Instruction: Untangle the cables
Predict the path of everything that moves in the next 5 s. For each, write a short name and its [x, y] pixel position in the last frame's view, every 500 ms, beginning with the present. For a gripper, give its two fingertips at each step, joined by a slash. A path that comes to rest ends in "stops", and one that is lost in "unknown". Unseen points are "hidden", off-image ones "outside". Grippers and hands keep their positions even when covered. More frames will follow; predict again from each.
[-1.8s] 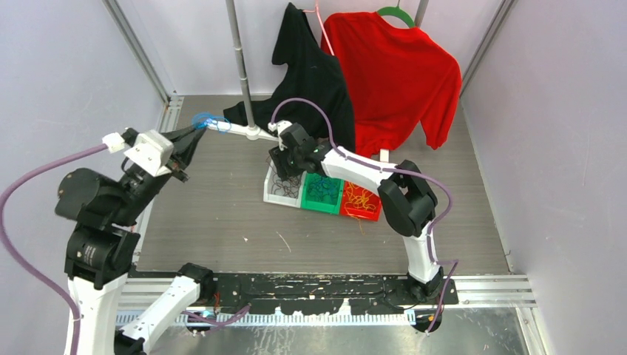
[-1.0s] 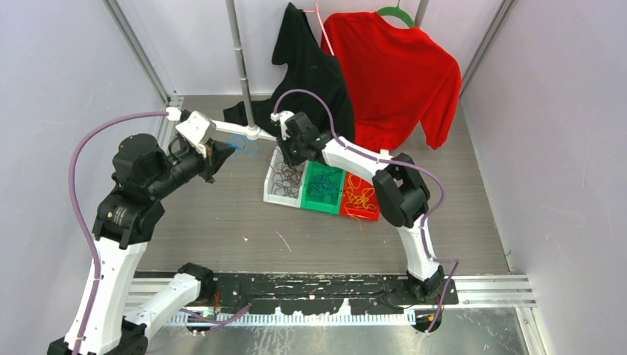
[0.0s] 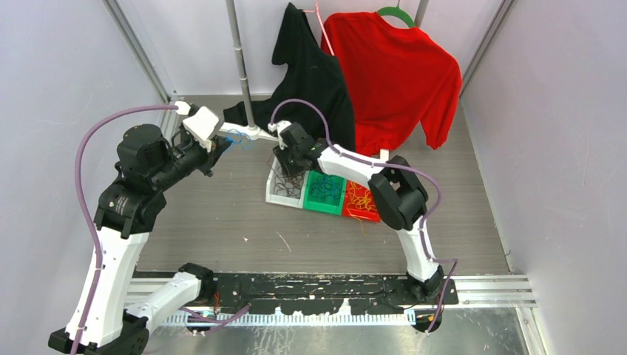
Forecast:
brown cable: [288, 180] [288, 181] [287, 182] [287, 182] [287, 182] [287, 182] [286, 182] [286, 179] [289, 170] [291, 164] [291, 156]
robot's right gripper: [284, 171]/[292, 166] [269, 170]/[277, 164] [267, 177]/[273, 173] [267, 173]/[267, 173] [283, 173]/[284, 173] [272, 176]/[280, 168] [278, 177]/[279, 174] [288, 168]/[288, 168] [292, 163]/[292, 163] [297, 150]/[297, 150] [296, 146]/[296, 146]

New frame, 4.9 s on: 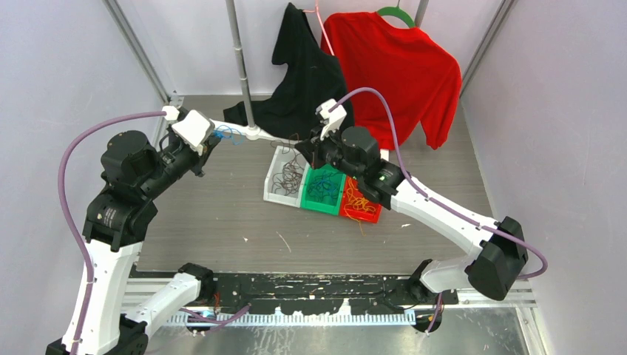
blue cable: [230, 134] [230, 134] [227, 134] [226, 135] [224, 136] [223, 136] [223, 136] [223, 136] [223, 136] [223, 136] [245, 151]
brown cable: [291, 157] [295, 145] [287, 155] [291, 144] [294, 133] [295, 140] [292, 169] [288, 176] [286, 181] [270, 193] [266, 194]
white bin: [286, 177] [286, 177] [286, 177] [286, 177] [286, 177] [286, 177] [286, 177] [286, 177] [286, 178] [270, 187] [266, 189]
green bin: [324, 184] [324, 184] [324, 184] [324, 184] [324, 184] [324, 184] [324, 184] [324, 184] [324, 185] [309, 185] [305, 185]
red bin: [363, 193] [363, 193] [363, 193] [363, 193] [363, 193] [363, 193] [363, 193] [363, 193] [363, 194] [347, 185] [343, 183]
robot's right gripper: [296, 145]/[296, 145] [305, 125]/[305, 125] [295, 131]/[295, 131] [317, 78]/[317, 78] [316, 80]/[316, 80] [293, 145]/[293, 145] [293, 154]/[293, 154] [288, 165]/[288, 165] [282, 171]/[282, 171] [260, 186]/[260, 186] [252, 171]/[265, 166]

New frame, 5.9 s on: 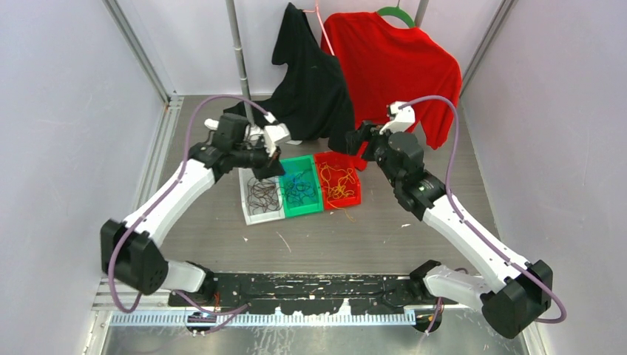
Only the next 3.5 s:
blue cable: [285, 177] [298, 187] stops
robot's left gripper: [284, 171]/[285, 172] [297, 177]/[297, 178] [291, 151]/[294, 179] [233, 137]/[251, 156] [201, 182]/[225, 185] [205, 185]/[229, 185] [218, 180]/[242, 183] [216, 170]/[241, 174]
robot's right gripper: [348, 134]/[370, 134] [360, 144]/[383, 146] [364, 144]/[387, 146] [382, 140]/[412, 148] [417, 171]/[444, 186] [429, 172]/[452, 189] [408, 171]/[433, 181] [407, 170]/[432, 179]

